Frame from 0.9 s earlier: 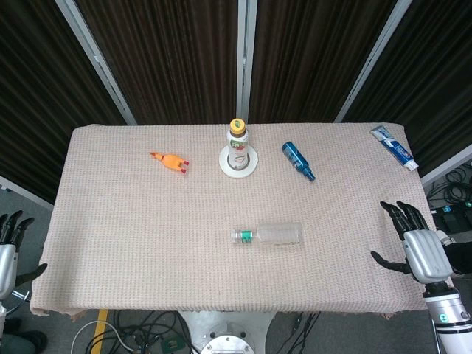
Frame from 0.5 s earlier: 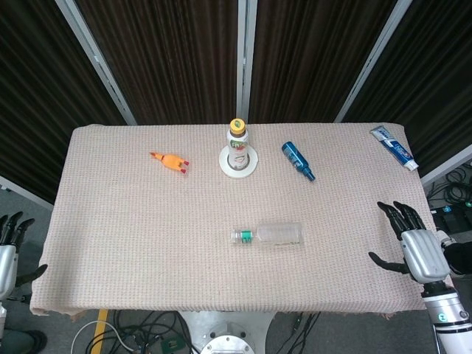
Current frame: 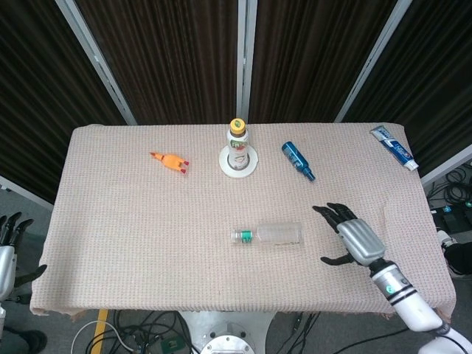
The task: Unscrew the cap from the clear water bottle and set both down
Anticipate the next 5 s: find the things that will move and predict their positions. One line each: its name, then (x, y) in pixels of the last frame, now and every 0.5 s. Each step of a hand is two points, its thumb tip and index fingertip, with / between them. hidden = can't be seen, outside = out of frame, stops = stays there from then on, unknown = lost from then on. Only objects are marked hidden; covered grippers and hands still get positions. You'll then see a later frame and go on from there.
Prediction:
clear plastic bottle with green label: (268, 235) (268, 235) (268, 235) (261, 235) (244, 236) (230, 233) (224, 234) stops
white bottle cap: (235, 237) (235, 237) (235, 237) (227, 236) (208, 234) (192, 231) (186, 233) stops
left robot hand: (46, 265)/(33, 220) (43, 267)/(29, 222) (42, 268)/(27, 223) (63, 258)/(55, 212) (122, 244)/(127, 199) (167, 241)/(179, 196) (182, 243)/(196, 200) (187, 246)/(200, 201) (185, 246)/(199, 203) (186, 246)/(200, 203) (182, 249)/(196, 211)
right robot hand: (322, 259)/(313, 207) (286, 253)/(274, 215) (274, 249)/(264, 220) (268, 249)/(260, 223) (251, 250)/(244, 223) (237, 248)/(229, 220) (232, 249)/(224, 221) stops

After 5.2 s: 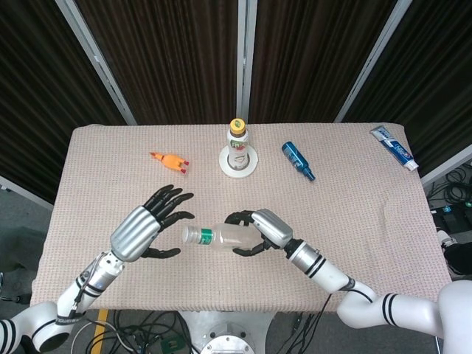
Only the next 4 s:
clear plastic bottle with green label: (226, 235) (223, 237) (221, 235) (221, 235) (224, 234) (244, 228) (263, 221) (264, 224) (263, 225)
white bottle cap: (187, 235) (185, 235) (183, 233) (183, 233) (181, 232) (163, 224) (149, 225) (149, 229) (150, 229)
left robot hand: (180, 250)/(194, 217) (182, 246)/(193, 222) (183, 243)/(192, 223) (183, 242)/(188, 224) (182, 241)/(186, 223) (164, 233)/(168, 215) (146, 234)/(154, 216) (135, 234)/(144, 202) (94, 233)/(95, 190)
right robot hand: (234, 250)/(226, 223) (232, 251)/(223, 223) (229, 249)/(221, 222) (230, 249)/(222, 222) (232, 248)/(224, 221) (252, 242)/(244, 216) (272, 234)/(265, 209) (272, 236)/(264, 212) (287, 231)/(277, 198)

